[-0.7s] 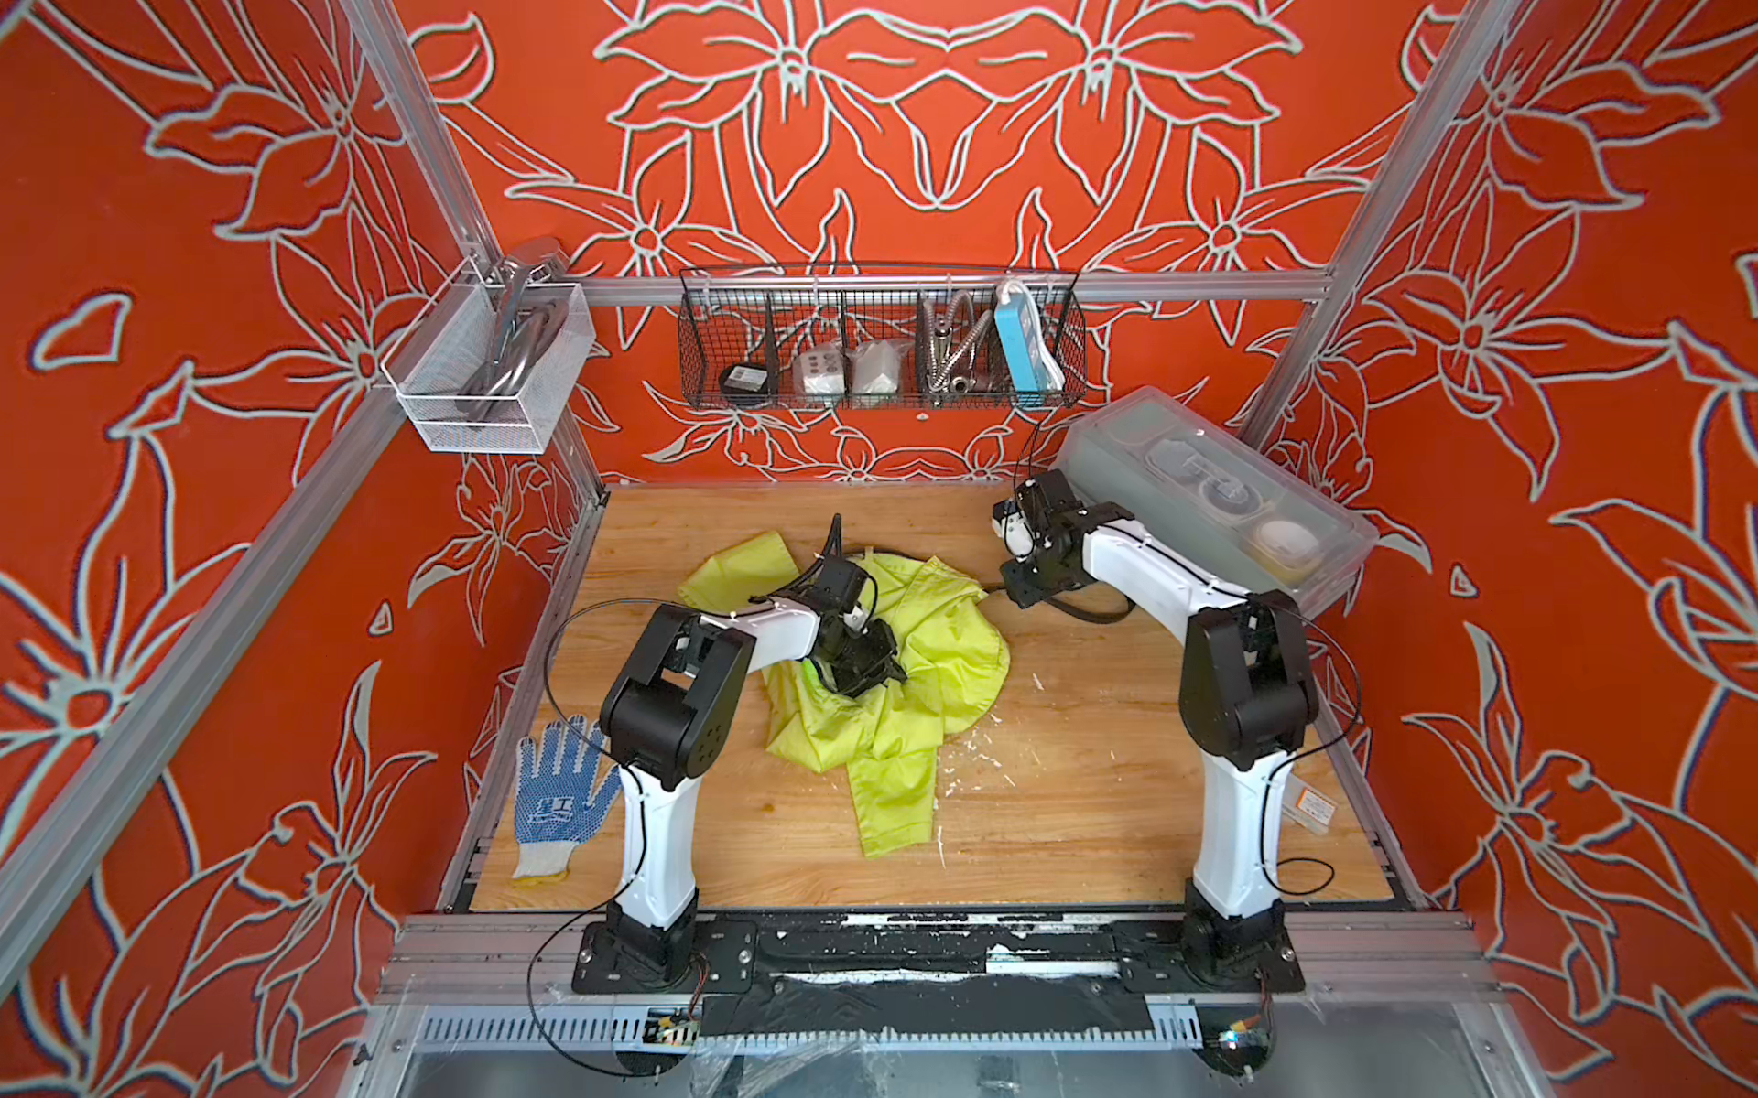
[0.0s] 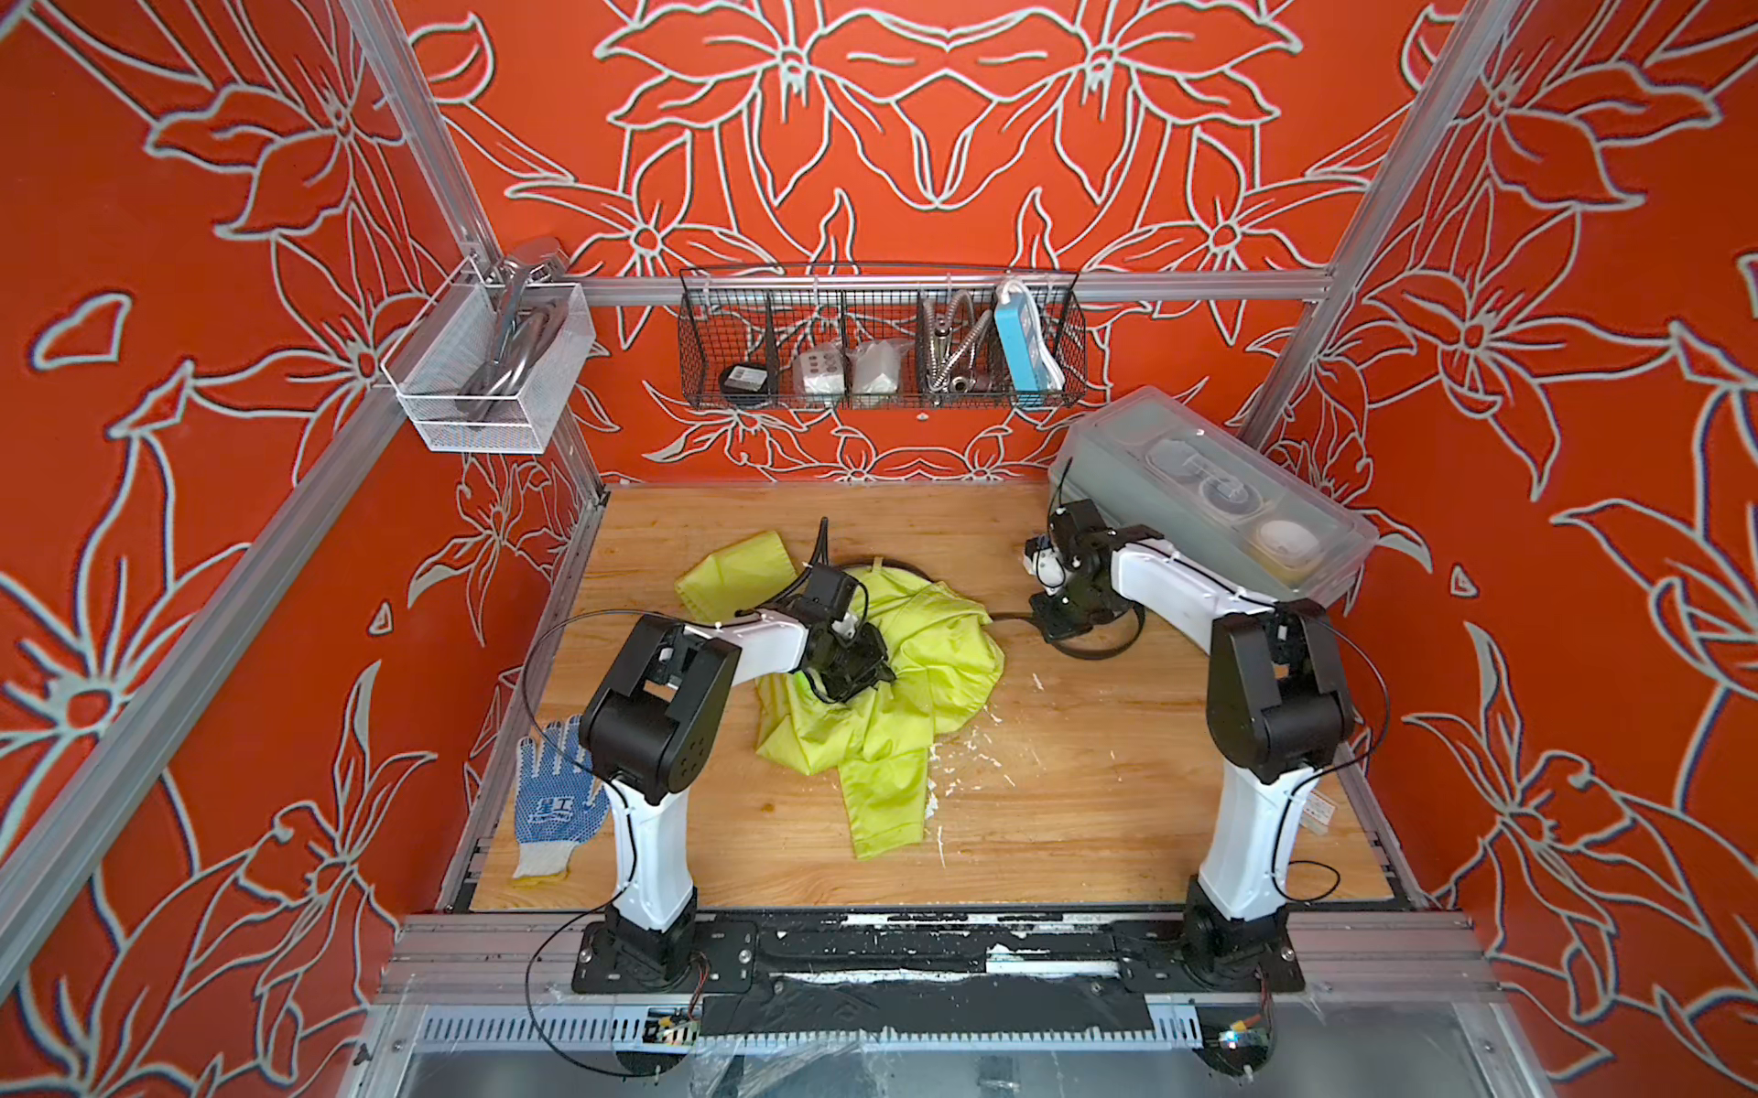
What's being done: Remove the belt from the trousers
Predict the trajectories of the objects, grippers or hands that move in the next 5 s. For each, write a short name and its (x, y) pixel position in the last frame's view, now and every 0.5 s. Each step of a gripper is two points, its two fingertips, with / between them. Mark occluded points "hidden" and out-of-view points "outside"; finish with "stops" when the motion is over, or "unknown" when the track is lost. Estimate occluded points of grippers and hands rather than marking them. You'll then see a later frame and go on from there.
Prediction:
yellow-green trousers: (862, 667) (815, 657) (732, 644) (698, 640) (725, 637) (731, 637) (731, 637) (764, 637) (787, 633) stops
black belt: (1005, 609) (997, 618) (998, 628) (1005, 648) (1011, 686) (1011, 686) (1011, 684) (1066, 681) (1131, 651) (1154, 652) (1187, 642)
blue and white work glove: (558, 796) (551, 804) (509, 825) (489, 834) stops
left gripper: (865, 689)/(887, 675) (791, 679)/(813, 665) (677, 686)/(697, 671) (640, 692)/(659, 675) (687, 686)/(706, 670) (698, 684)/(717, 667) (703, 684)/(722, 667) (714, 684)/(736, 667) (724, 680)/(746, 664) stops
right gripper: (1038, 620)/(1049, 634) (1055, 620)/(1066, 634) (1075, 622)/(1086, 636) (1063, 612)/(1074, 631) (937, 620)/(959, 645) (884, 653)/(909, 675) (887, 659)/(904, 675) (953, 631)/(967, 645) (1080, 587)/(1091, 604) (1134, 587)/(1145, 604) (1195, 587)/(1206, 604)

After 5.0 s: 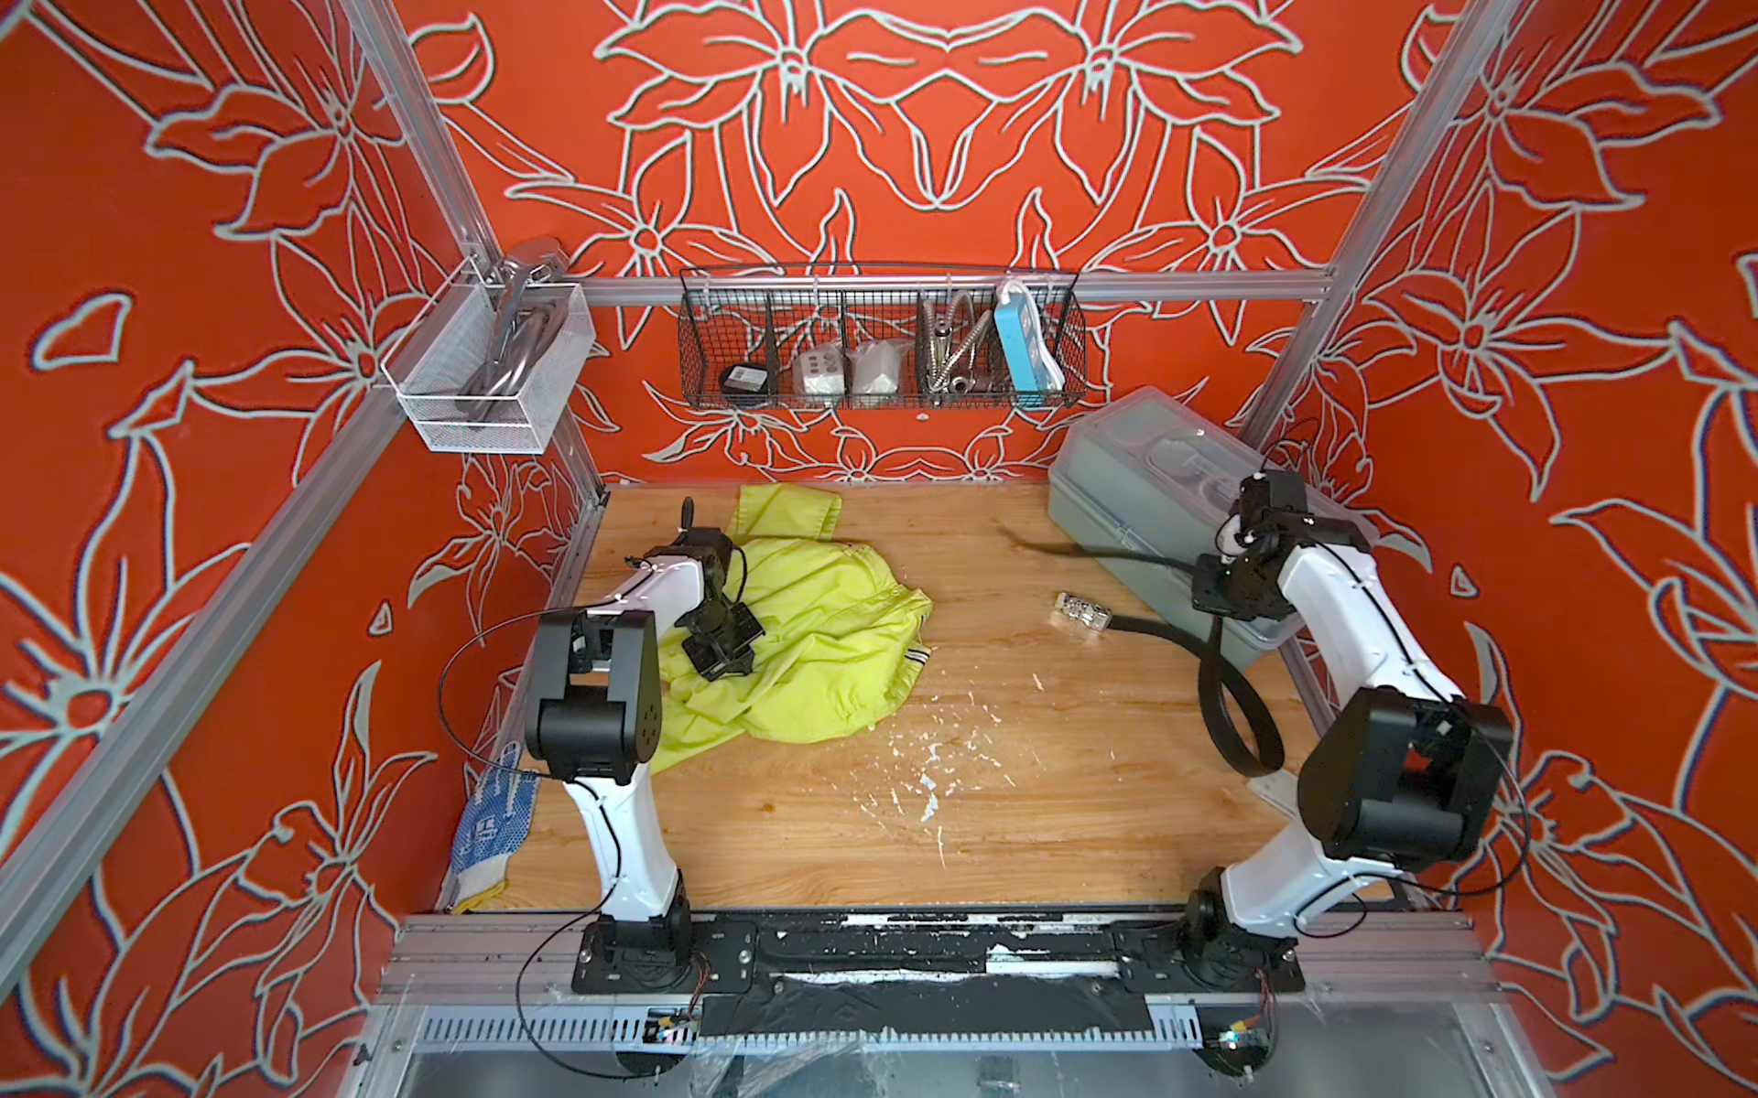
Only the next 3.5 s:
black belt: (1187, 642) (1159, 642) (1109, 653) (1097, 653) stops
left gripper: (728, 675)/(750, 662) (735, 675)/(757, 662) (793, 675)/(820, 653) (821, 626)/(838, 600) (793, 640)/(793, 607) (742, 717)/(739, 666) (742, 721)/(738, 667) (758, 708)/(758, 656)
right gripper: (1195, 587)/(1206, 604) (1119, 594)/(1130, 608) (1022, 626)/(1032, 644) (1003, 603)/(1007, 629) (1056, 614)/(1056, 649) (1117, 668)/(1117, 709) (1111, 655)/(1111, 696) (1112, 651)/(1112, 692)

